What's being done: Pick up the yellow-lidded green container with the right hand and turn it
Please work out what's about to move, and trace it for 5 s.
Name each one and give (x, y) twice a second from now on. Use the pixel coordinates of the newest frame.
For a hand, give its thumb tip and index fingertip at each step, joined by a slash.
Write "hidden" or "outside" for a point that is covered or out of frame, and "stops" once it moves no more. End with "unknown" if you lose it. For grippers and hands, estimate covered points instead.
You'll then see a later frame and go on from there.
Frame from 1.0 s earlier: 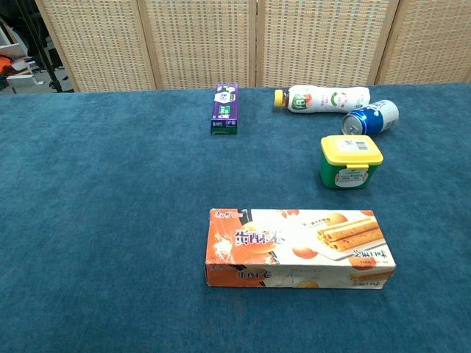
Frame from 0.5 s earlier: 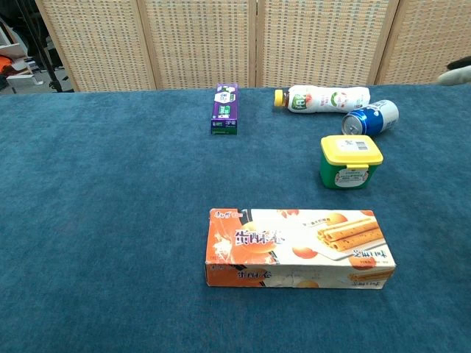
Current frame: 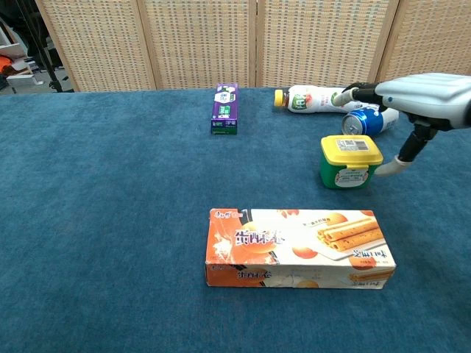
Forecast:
green container with yellow lid: (350, 162) (350, 162) (367, 160) (435, 153) (458, 188) (447, 207) (447, 207) (446, 204) (437, 192) (416, 163) (419, 161)
right robot hand: (375, 172)/(333, 102) (360, 180)/(325, 125) (367, 176)/(342, 134) (443, 171)/(406, 129) (470, 202)/(432, 156) (470, 212)/(414, 141) (470, 223)/(396, 160) (456, 221)/(408, 182) (445, 210)/(403, 168) (418, 173)/(394, 129) (418, 167)/(407, 127)

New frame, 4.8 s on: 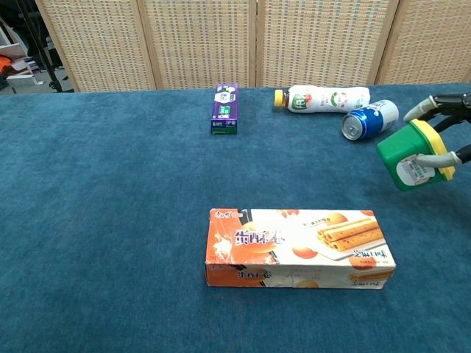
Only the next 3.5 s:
green container with yellow lid: (416, 155) (423, 171) (438, 177) (441, 178) (441, 178) (440, 178) (414, 172) (403, 156)
right robot hand: (414, 160)/(405, 120) (424, 177)/(411, 137) (452, 177)/(428, 97) (454, 184)/(409, 117) (443, 188)/(402, 141) (432, 188)/(408, 155) (410, 175)/(393, 143) (408, 154)/(397, 123)

